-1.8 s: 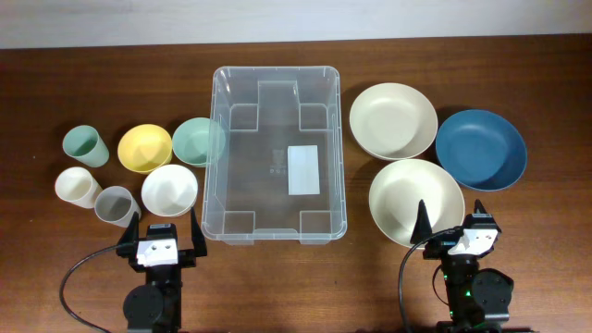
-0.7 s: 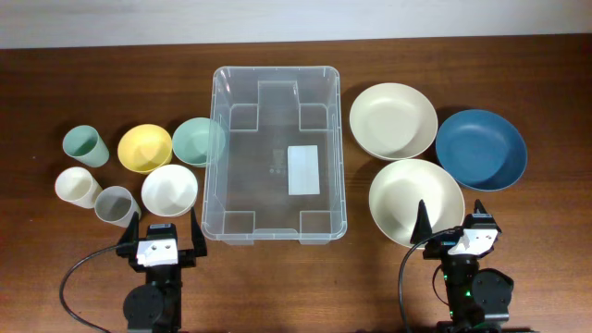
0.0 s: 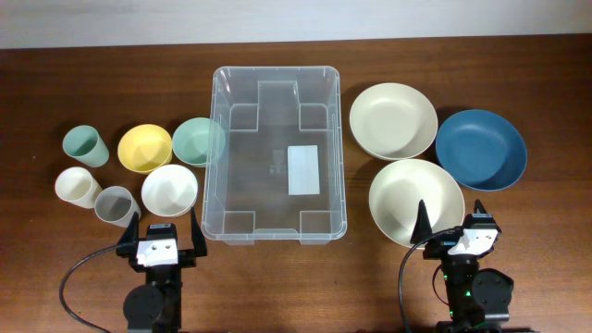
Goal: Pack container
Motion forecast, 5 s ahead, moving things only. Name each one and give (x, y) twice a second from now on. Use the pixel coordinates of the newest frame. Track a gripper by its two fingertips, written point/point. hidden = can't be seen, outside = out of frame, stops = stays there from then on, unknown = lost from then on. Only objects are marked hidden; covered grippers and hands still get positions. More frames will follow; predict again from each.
robot's right gripper: (422, 202)/(472, 202) (422, 202)/(472, 202) (422, 202)/(472, 202) (422, 202)/(472, 202) (423, 201)/(473, 201) (440, 201)/(491, 209) (439, 185)/(486, 198) (465, 200)/(496, 227) (442, 205)/(475, 224) (439, 206)/(470, 222) (445, 215)/(453, 219)

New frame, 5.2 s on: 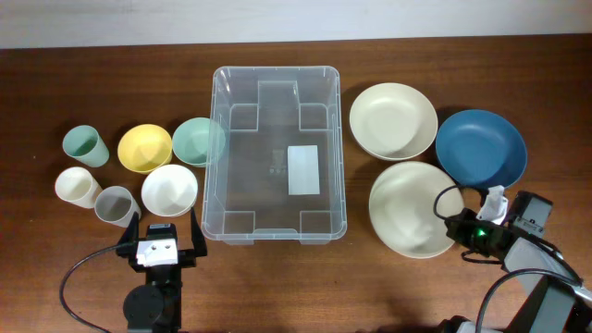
large cream bowl: (416, 209) (428, 189) (386, 131) (282, 123) (263, 125) (265, 131) (271, 137) (276, 144) stops
large blue bowl: (481, 150) (481, 150) (481, 150) (481, 150) (481, 150) (481, 150) (481, 150) (481, 150) (481, 150) (485, 150) (497, 149)
robot's right gripper: (447, 222)/(447, 222) (464, 202)/(464, 202) (432, 108)/(432, 108) (315, 106)/(315, 106) (300, 105)/(300, 105) (302, 112)/(302, 112) (297, 111)/(310, 108) (324, 92)/(345, 88) (505, 129)/(536, 145) (509, 164)/(531, 187) (502, 178)/(502, 178)

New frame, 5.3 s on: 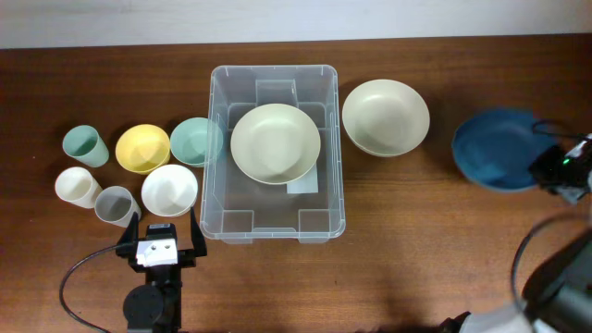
large blue bowl: (503, 149) (381, 99) (285, 120) (280, 141) stops
large cream bowl: (386, 117) (386, 117) (386, 117) (386, 117) (386, 117) (382, 117) (388, 119) (397, 122) stops
robot's right gripper: (538, 176)/(538, 176) (399, 80)/(399, 80) (315, 103)/(316, 103) (309, 104)/(330, 100) (422, 73)/(453, 80) (410, 121)/(419, 124) (420, 129)/(420, 129) (552, 21)/(552, 21) (453, 93)/(495, 104) (424, 123)/(459, 128) (425, 130)/(446, 133)

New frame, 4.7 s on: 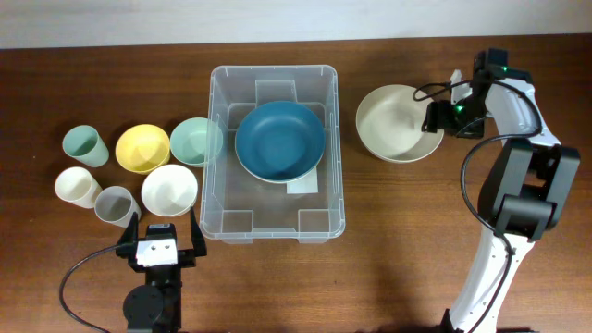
large cream bowl: (400, 123) (400, 123) (403, 117) (414, 82) (390, 60) (295, 122) (279, 137) stops
robot's right gripper: (422, 129)/(451, 133) (424, 128)/(444, 130) (429, 130)/(429, 130) (470, 72)/(470, 72) (385, 35)/(385, 35) (311, 108)/(311, 108) (297, 112)/(315, 103) (279, 136)/(287, 131) (295, 128)/(302, 124) (419, 83)/(471, 82) (466, 86)/(517, 94)

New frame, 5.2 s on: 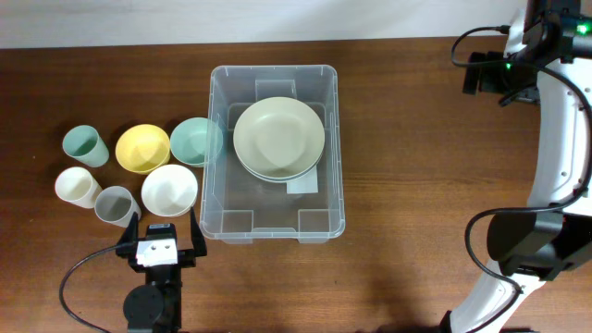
grey cup: (117, 206) (117, 206) (117, 206) (117, 206) (117, 206) (117, 206) (117, 206) (115, 208) (119, 187) (129, 148) (177, 142)
robot's left gripper: (134, 215)/(188, 208) (105, 229)/(160, 210) (84, 190)/(145, 171) (85, 231)/(130, 194) (80, 248)/(100, 203) (93, 245)/(112, 203) (99, 237)/(110, 213) (104, 234)/(111, 220) (111, 216)/(111, 216) (123, 155)/(123, 154) (181, 140)/(181, 139)

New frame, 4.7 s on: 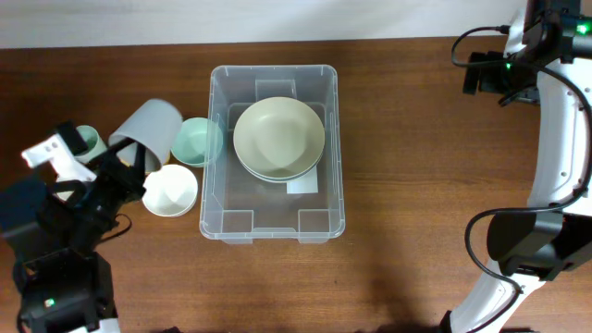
grey cup: (147, 134) (197, 147) (232, 162) (242, 176) (248, 183) (254, 190) stops
robot's left gripper: (137, 136)/(138, 136) (202, 146)/(203, 145) (222, 169)/(223, 169) (227, 187)/(228, 187) (219, 192)/(234, 191) (221, 173)/(236, 171) (242, 179)/(242, 179) (256, 183)/(256, 183) (252, 188)/(252, 188) (254, 184)/(254, 184) (246, 185)/(246, 185)

